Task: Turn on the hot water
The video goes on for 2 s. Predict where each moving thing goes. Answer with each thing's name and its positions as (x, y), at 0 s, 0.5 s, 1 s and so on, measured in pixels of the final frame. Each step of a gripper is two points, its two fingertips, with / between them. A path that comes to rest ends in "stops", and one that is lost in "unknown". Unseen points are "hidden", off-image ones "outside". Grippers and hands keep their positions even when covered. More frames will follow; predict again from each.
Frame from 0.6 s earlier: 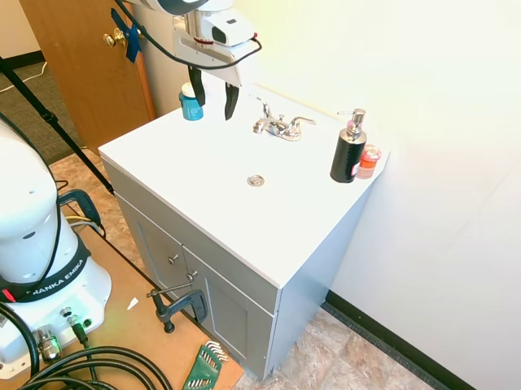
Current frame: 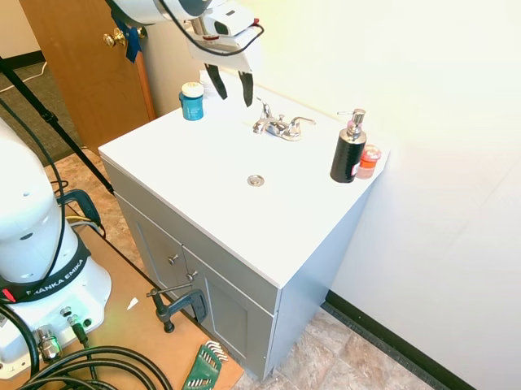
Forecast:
gripper: (251, 101)/(229, 95) (272, 85)/(253, 83) (278, 90)/(260, 87) (274, 108)/(257, 103) (275, 127)/(258, 119)

